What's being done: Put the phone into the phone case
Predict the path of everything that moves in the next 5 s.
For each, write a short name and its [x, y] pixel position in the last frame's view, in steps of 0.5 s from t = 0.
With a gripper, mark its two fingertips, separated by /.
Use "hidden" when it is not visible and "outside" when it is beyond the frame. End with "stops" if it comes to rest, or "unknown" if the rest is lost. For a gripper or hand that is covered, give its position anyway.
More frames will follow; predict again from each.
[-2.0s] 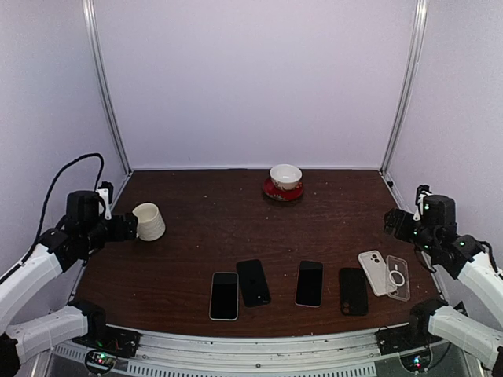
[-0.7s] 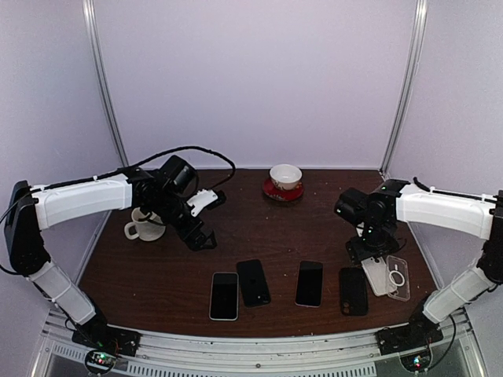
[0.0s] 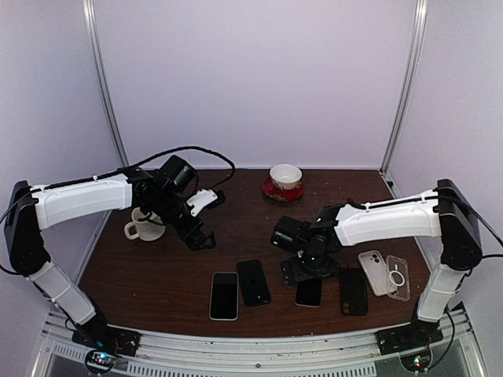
black phone with pink edge: [310, 284] [310, 284] [307, 282] [301, 278] stops
black phone case: [353, 291] [353, 291] [353, 291] [353, 291] [353, 290] [354, 288] [280, 209] [246, 227] [230, 226] [214, 199] [217, 188]
left gripper: [215, 242]/[204, 247] [215, 242]/[204, 247] [215, 242]/[204, 247] [215, 242]/[204, 247] [216, 242]/[205, 247] [216, 243]/[205, 247] [224, 201]/[221, 205] [223, 232]/[222, 238] [214, 231]/[212, 237] [200, 213]/[199, 219] [207, 205]/[206, 210]
right gripper: [288, 285]/[334, 275] [290, 292]/[336, 283] [297, 286]/[334, 281] [311, 274]/[348, 270] [324, 276]/[357, 272] [335, 289]/[363, 284] [274, 215]/[280, 223] [256, 233]/[251, 250] [252, 233]/[244, 253] [275, 173]/[261, 198] [238, 200]/[231, 214]

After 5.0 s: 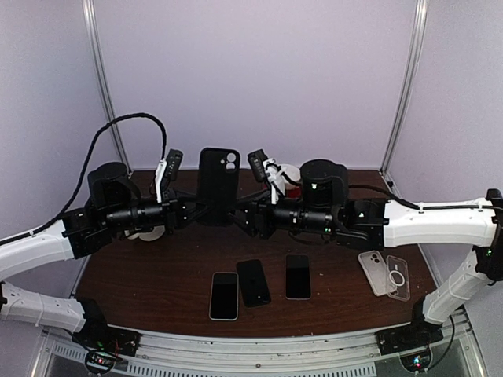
black phone case: [218, 187] [239, 188] [344, 269] [332, 274] [315, 269] [314, 270] [314, 270] [314, 270] [318, 268] [321, 267] [321, 266]
left gripper: [207, 204]/[207, 210] [207, 195]/[218, 207] [216, 227]/[206, 234] [215, 229]/[204, 236] [214, 229]/[204, 236] [213, 229]/[203, 236] stops
right gripper: [236, 202]/[229, 215] [253, 197]/[252, 203] [350, 259]/[352, 265] [342, 264]/[345, 270] [325, 259]/[328, 265] [310, 260]/[318, 260] [282, 276]/[311, 269] [271, 285]/[308, 275] [272, 283]/[310, 273] [275, 279]/[310, 270] [275, 278]/[308, 269]

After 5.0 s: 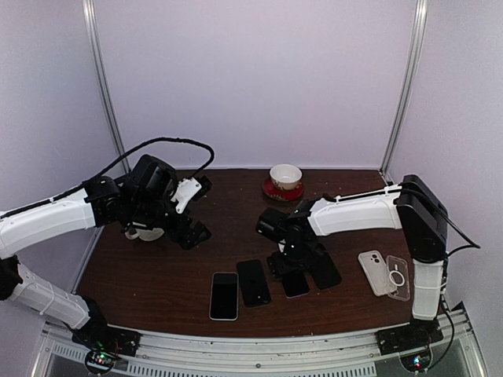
black phone with pink edge: [292, 275] [290, 275] [308, 250] [323, 251] [322, 259] [323, 266] [324, 268] [324, 269] [322, 269] [320, 269] [284, 226]
black phone case: [321, 266] [321, 266] [321, 266] [321, 266] [322, 267] [322, 270] [324, 270] [324, 270] [322, 270] [320, 270] [283, 227]
left gripper: [211, 232]/[200, 240] [211, 232]/[200, 240] [212, 236]/[202, 242] [213, 238]/[203, 244] [213, 238]/[203, 244] [213, 239]/[203, 245] [213, 239]/[203, 245] [213, 239]/[203, 245] [213, 239]/[203, 245] [213, 239]/[203, 245] [218, 211]/[215, 221]
right gripper: [275, 278]/[308, 269] [277, 279]/[304, 269] [299, 259]/[322, 250] [316, 262]/[337, 256] [313, 268]/[335, 261] [314, 274]/[337, 266] [312, 276]/[340, 268] [309, 280]/[343, 272] [308, 279]/[338, 272] [308, 280]/[336, 272] [273, 244]/[297, 236]

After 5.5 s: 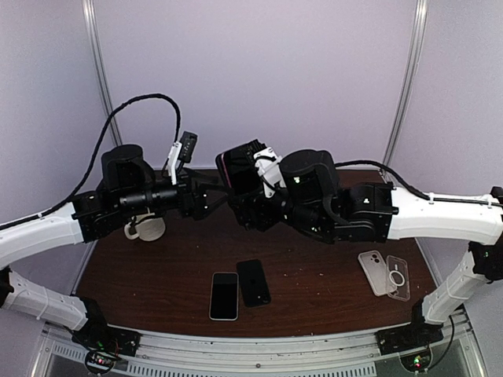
black phone with pink edge: [245, 181] [243, 185] [240, 196] [233, 208] [235, 220] [264, 266] [296, 291] [300, 286] [300, 283] [301, 282] [293, 277]
black phone case: [244, 181] [242, 185] [240, 196] [233, 209] [235, 220] [264, 267] [296, 292] [300, 286] [300, 283] [301, 283] [293, 277]
left gripper: [223, 181]/[229, 195] [236, 181]/[236, 189] [236, 192]/[236, 197] [227, 205]/[228, 210] [230, 218]/[230, 223] [264, 263]/[263, 269] [296, 288]/[293, 294] [299, 283]/[297, 289] [302, 280]/[300, 286] [305, 277]/[303, 282] [298, 271]/[295, 277]
right gripper: [236, 204]/[255, 198] [234, 207]/[254, 201] [254, 201]/[254, 214] [262, 211]/[254, 236] [262, 227]/[255, 252] [292, 236]/[287, 266] [312, 245]/[308, 272] [299, 256]/[310, 268] [292, 257]/[303, 272] [292, 254]/[303, 271] [320, 228]/[313, 255]

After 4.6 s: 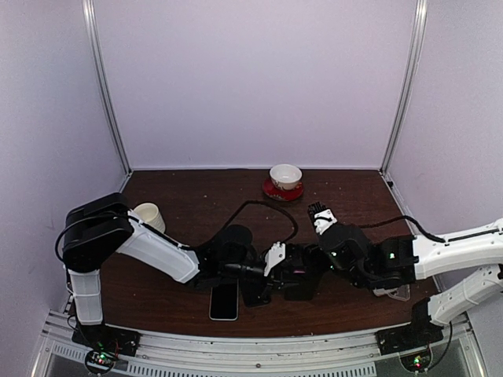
black phone with pink edge: [302, 282] [290, 273] [279, 260] [277, 261] [280, 258] [283, 255] [282, 244] [281, 238] [281, 240] [282, 243] [288, 234]
black phone case: [302, 283] [290, 274] [279, 260] [277, 261] [280, 258] [283, 255] [282, 244] [281, 238] [281, 239] [282, 242] [288, 234]
left gripper: [306, 276]/[303, 281] [294, 268]/[292, 274] [282, 258]/[280, 264] [279, 255]/[278, 261] [279, 256]/[278, 262] [278, 260]/[276, 266] [278, 257]/[278, 262] [278, 250]/[278, 255] [278, 253]/[278, 258] [276, 245]/[278, 257] [272, 229]/[277, 255]
right gripper: [292, 253]/[303, 270] [322, 226]/[313, 255] [301, 244]/[298, 266] [293, 251]/[289, 259] [295, 244]/[292, 257] [300, 229]/[294, 256] [299, 240]/[289, 271] [299, 246]/[286, 269] [295, 252]/[287, 267] [291, 266]/[288, 271] [295, 260]/[293, 265]

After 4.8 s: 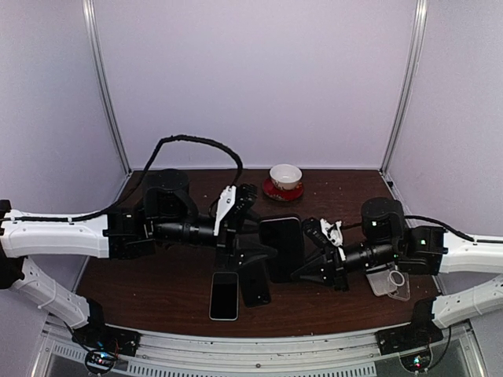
black phone with pink edge: [282, 249] [299, 205] [300, 211] [301, 216] [295, 230] [281, 252] [273, 263] [274, 262] [276, 258] [275, 254] [273, 253]
black phone case: [282, 248] [299, 205] [300, 211] [301, 216] [295, 230] [281, 253] [273, 264] [274, 263] [276, 258] [275, 254] [273, 253]
left gripper: [271, 227]/[277, 253] [273, 234]/[277, 260] [277, 240]/[279, 258] [280, 247]/[281, 256] [279, 254]/[278, 259] [272, 262]/[270, 267] [267, 265]/[265, 272] [269, 264]/[266, 271] [272, 261]/[269, 268] [271, 258]/[268, 265] [270, 258]/[266, 264]
right gripper: [293, 272]/[292, 276] [299, 237]/[296, 241] [305, 230]/[303, 235] [311, 224]/[309, 229] [310, 219]/[309, 232] [302, 216]/[302, 245] [286, 230]/[287, 252] [273, 242]/[274, 248] [287, 229]/[286, 247] [297, 226]/[294, 247] [289, 237]/[288, 243]

